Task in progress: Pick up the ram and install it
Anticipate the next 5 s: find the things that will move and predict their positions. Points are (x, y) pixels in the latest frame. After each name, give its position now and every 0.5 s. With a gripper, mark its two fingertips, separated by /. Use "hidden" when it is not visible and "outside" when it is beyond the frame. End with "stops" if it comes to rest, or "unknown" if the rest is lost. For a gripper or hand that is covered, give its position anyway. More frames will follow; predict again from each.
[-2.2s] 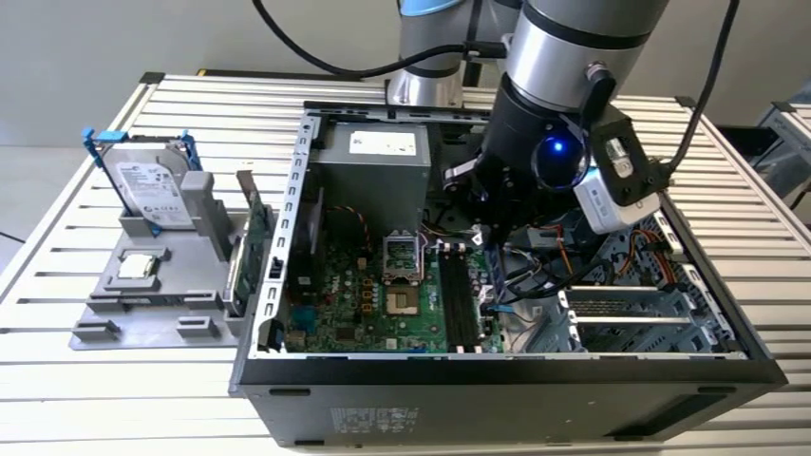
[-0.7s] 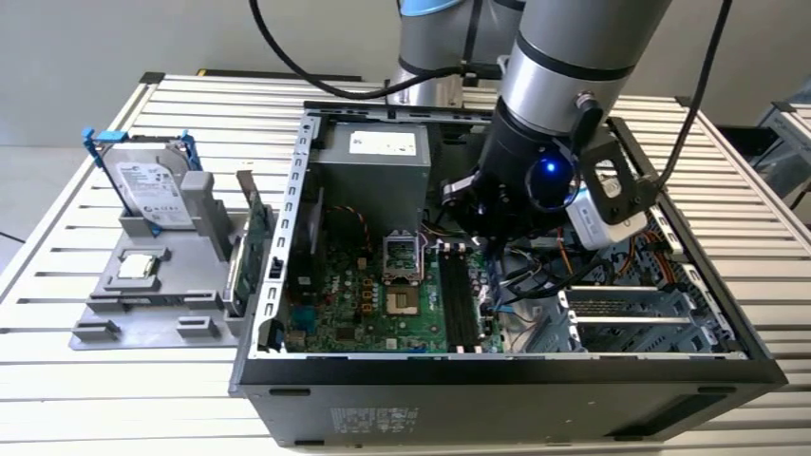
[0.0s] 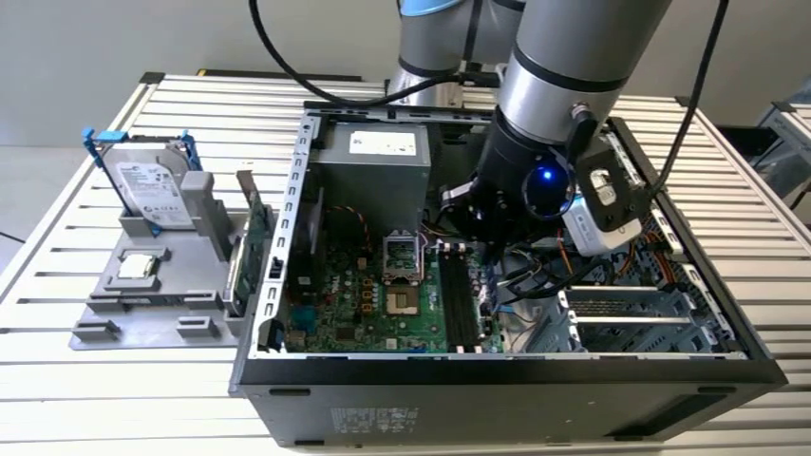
gripper: (487, 258)/(487, 258) (486, 260)/(486, 260) (485, 264)/(485, 264) (483, 266)/(483, 266) (483, 267)/(483, 267) (482, 269)/(482, 269) (481, 272)/(481, 272) stops

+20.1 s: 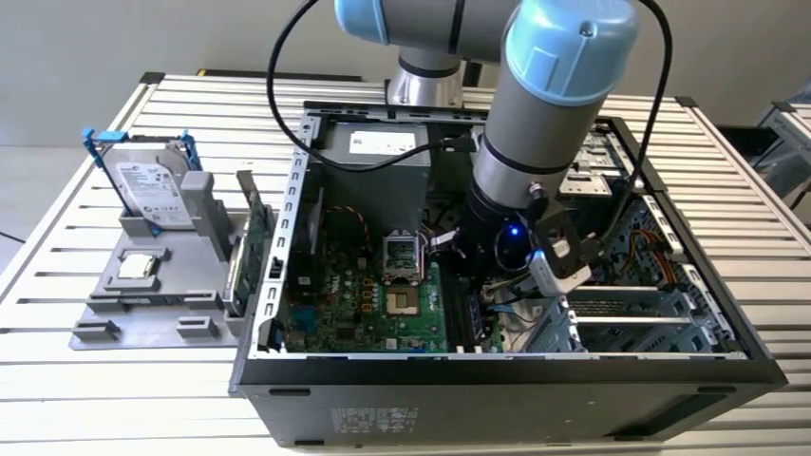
gripper: (471, 289)/(471, 289) (508, 283)/(439, 283) (507, 283)/(439, 283) (508, 282)/(439, 282) (511, 275)/(441, 275) (514, 269)/(442, 269) (516, 265)/(443, 265) (518, 261)/(444, 260) (519, 260)/(444, 259) (479, 266)/(479, 266) (480, 265)/(480, 265)

